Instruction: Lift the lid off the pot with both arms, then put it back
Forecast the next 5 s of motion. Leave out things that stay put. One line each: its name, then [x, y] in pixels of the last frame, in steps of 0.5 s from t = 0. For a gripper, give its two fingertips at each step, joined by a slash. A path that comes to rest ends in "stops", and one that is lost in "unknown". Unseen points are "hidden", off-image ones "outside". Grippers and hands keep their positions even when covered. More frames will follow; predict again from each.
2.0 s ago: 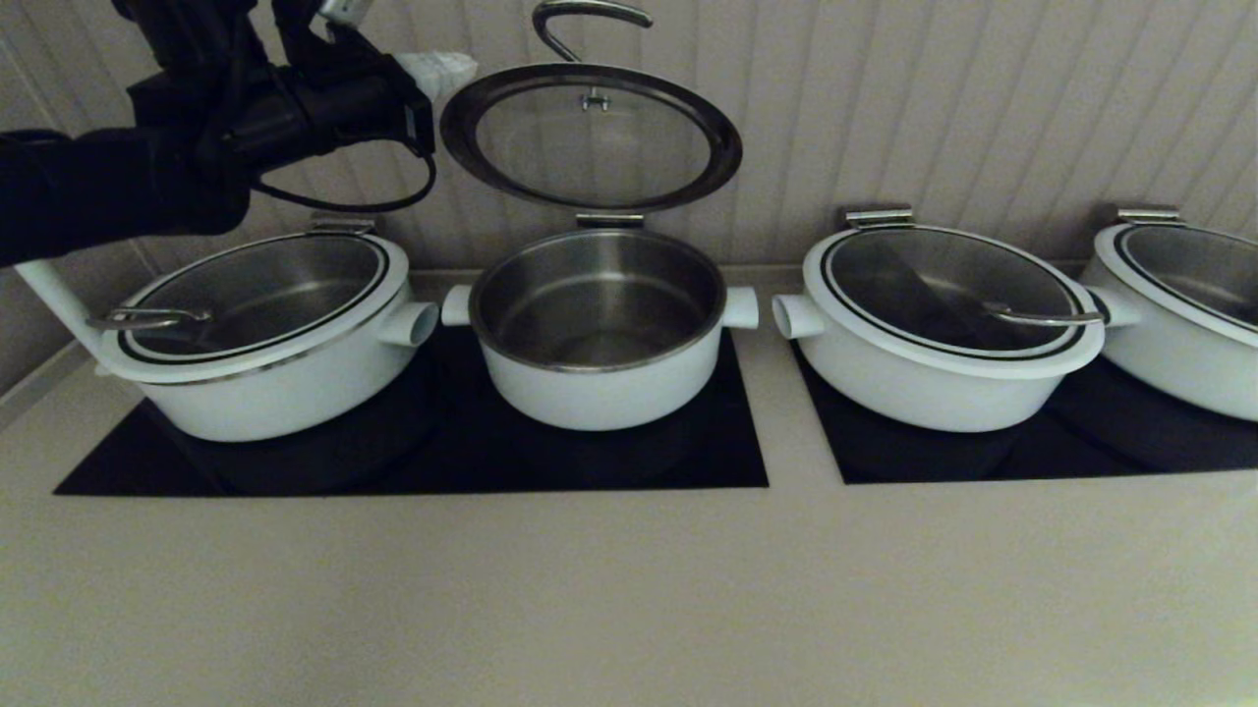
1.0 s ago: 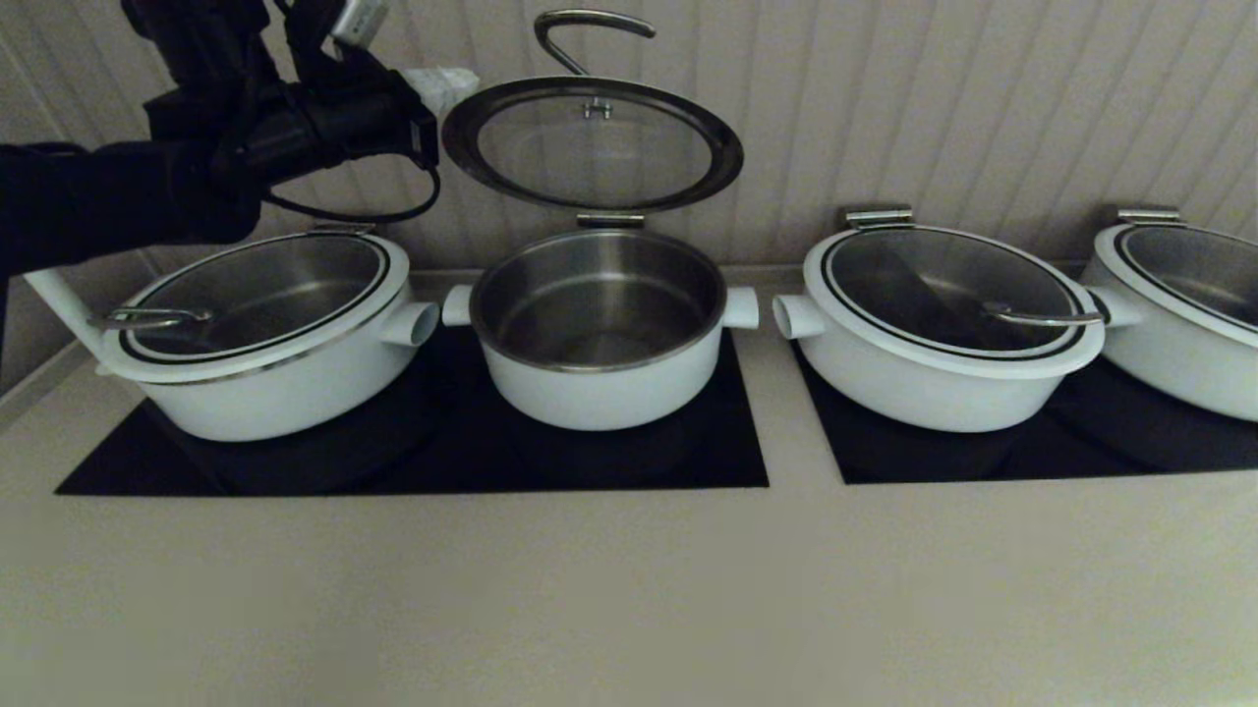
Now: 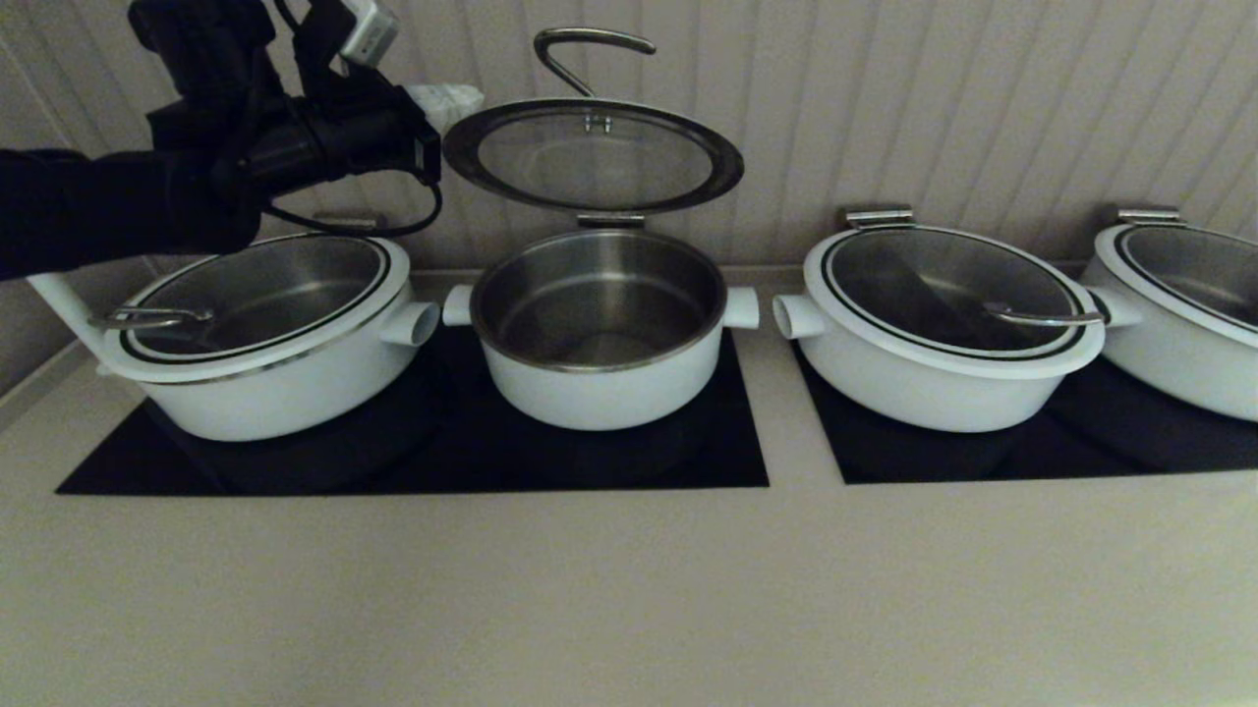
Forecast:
glass pot lid with metal handle: [594, 149] [596, 160] [596, 175] [598, 196] [600, 212] [601, 224] [599, 240] [597, 258] [596, 271] [597, 283] [598, 293]
robot's left gripper: [485, 99]/[487, 101] [492, 118]/[494, 120] [496, 138]/[498, 140] [507, 155]/[509, 157] [509, 178]/[511, 181] [508, 202]/[510, 204] [509, 229]/[511, 231] [512, 250]/[514, 252] [515, 279]/[517, 281] [520, 302]/[521, 304] [524, 320]/[525, 323]

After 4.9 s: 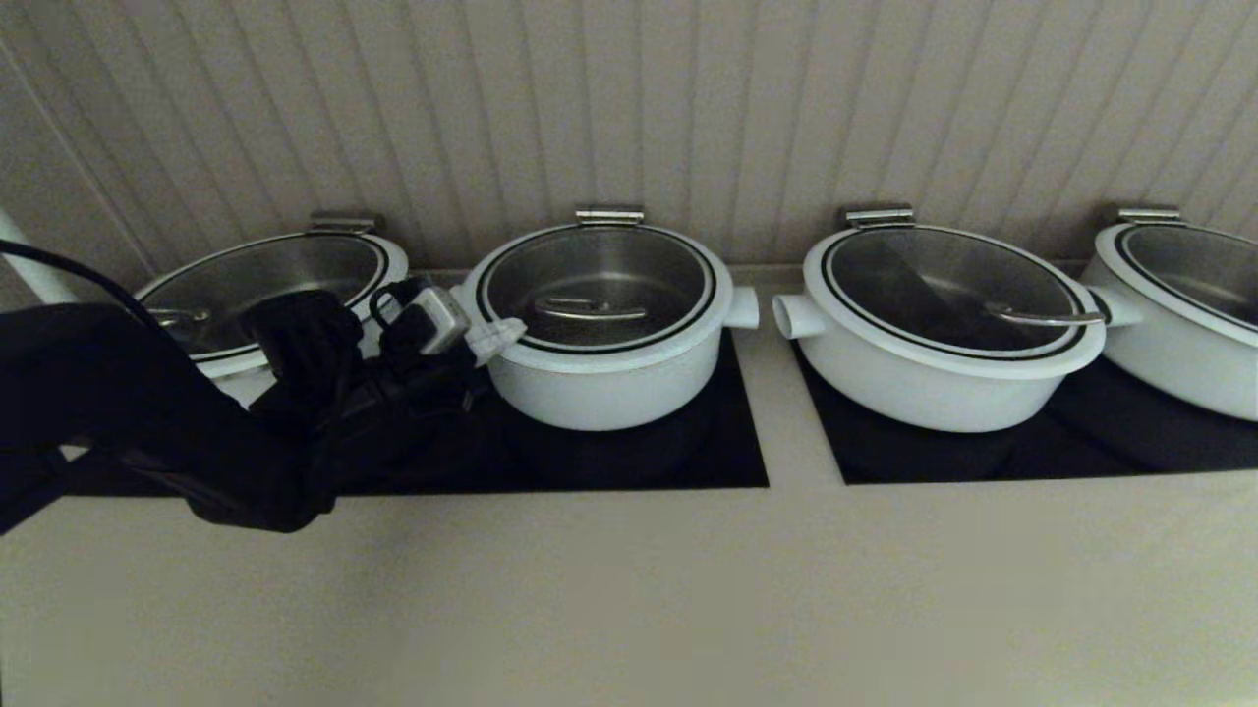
robot's left gripper: [523, 317]/[524, 320] [525, 327]/[527, 329] [525, 326]/[526, 328] [517, 316]/[519, 318] [496, 292]/[498, 294] [456, 256]/[458, 258] [358, 211]/[361, 213] [203, 159]/[207, 161] [162, 230]/[166, 232] [133, 440]/[138, 441] [110, 668]/[116, 670]

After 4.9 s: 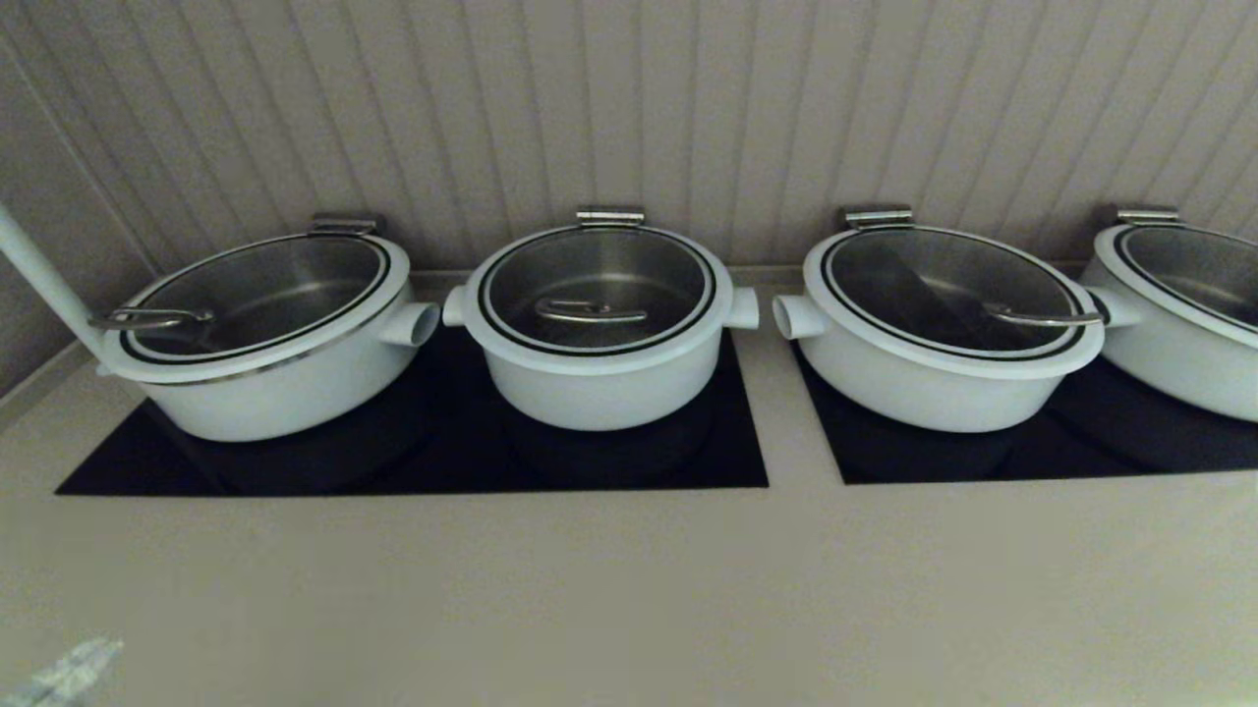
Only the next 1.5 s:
robot's left gripper: [111, 643]/[116, 644] outside outside outside

